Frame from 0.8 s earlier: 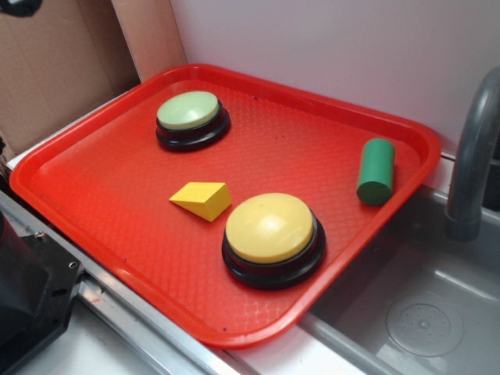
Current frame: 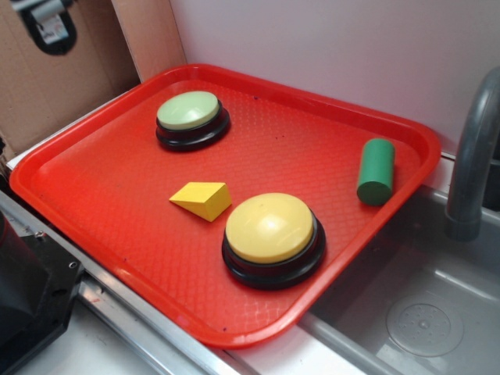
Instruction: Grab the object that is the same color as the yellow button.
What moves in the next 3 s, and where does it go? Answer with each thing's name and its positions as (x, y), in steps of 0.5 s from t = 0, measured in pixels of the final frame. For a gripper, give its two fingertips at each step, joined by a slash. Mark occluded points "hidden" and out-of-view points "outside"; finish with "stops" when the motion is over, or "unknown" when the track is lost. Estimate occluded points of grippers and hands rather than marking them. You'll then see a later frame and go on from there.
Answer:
yellow wedge block: (203, 200) (203, 200) (203, 200) (203, 200) (203, 200) (188, 178) (154, 123)
robot's right gripper: (64, 33)/(76, 52) (153, 73)/(143, 119) (207, 123)/(173, 167) (240, 181)/(203, 220) (240, 200)/(207, 235) (233, 201)/(205, 231) (194, 125)/(193, 150)

